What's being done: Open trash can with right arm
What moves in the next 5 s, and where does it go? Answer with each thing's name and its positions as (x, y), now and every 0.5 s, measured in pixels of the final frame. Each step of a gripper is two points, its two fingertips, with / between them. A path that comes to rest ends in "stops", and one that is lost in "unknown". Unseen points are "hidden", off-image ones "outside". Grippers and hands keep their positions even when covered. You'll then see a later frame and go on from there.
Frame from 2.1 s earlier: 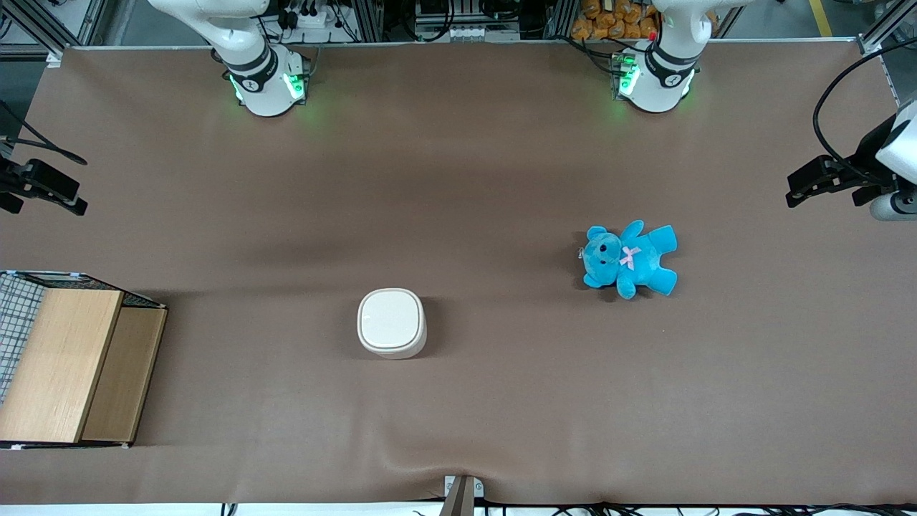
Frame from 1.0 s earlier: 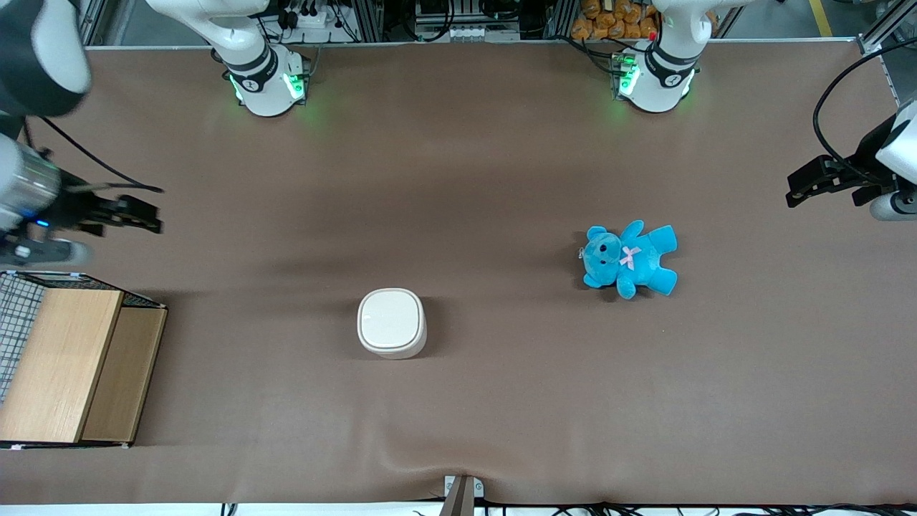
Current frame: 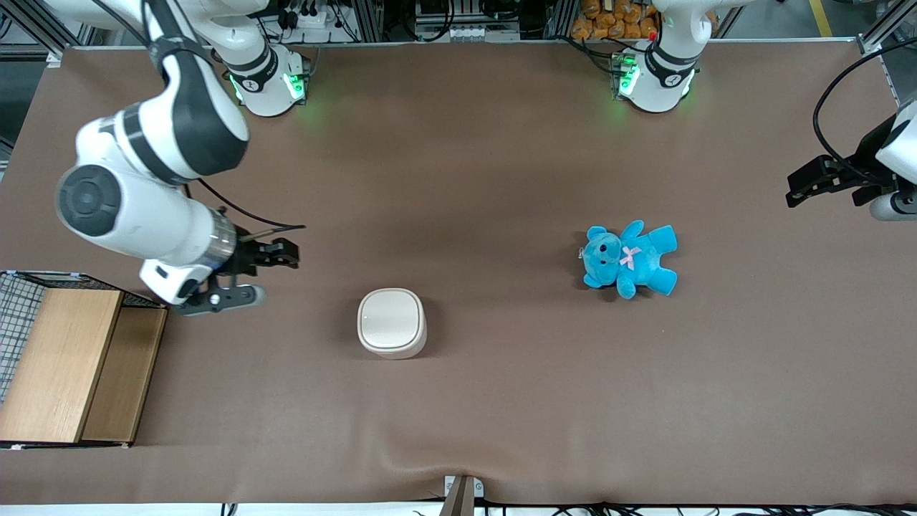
gripper: (258, 271)/(297, 264) (330, 288)/(342, 287) (363, 303)/(364, 303) (368, 313)/(368, 313) (364, 320)/(365, 320) stops

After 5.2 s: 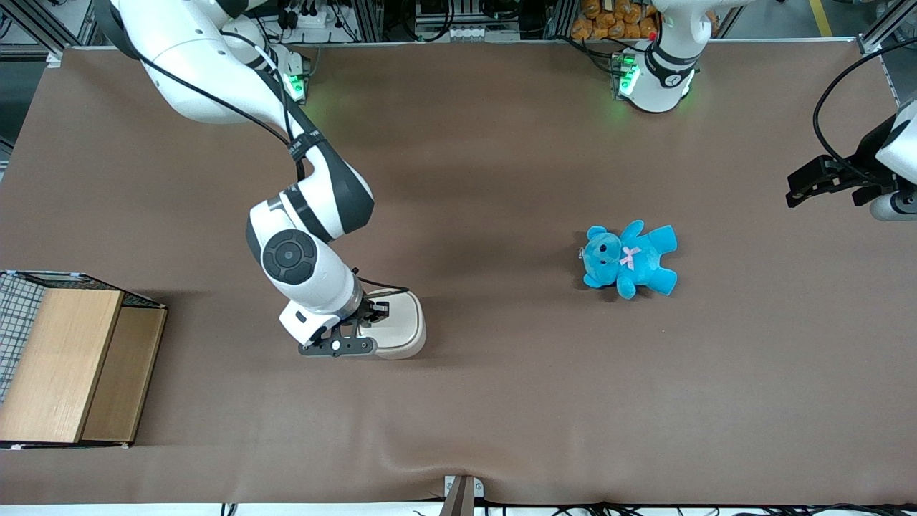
gripper: (368, 322)/(368, 322) (385, 311)/(385, 311) (420, 282)/(421, 282) (397, 266)/(420, 269) (296, 253)/(343, 262) (235, 259)/(284, 266) (184, 251)/(236, 255) (125, 204)/(184, 207) (90, 179)/(150, 180) (47, 181)/(108, 180) (35, 181)/(96, 179)

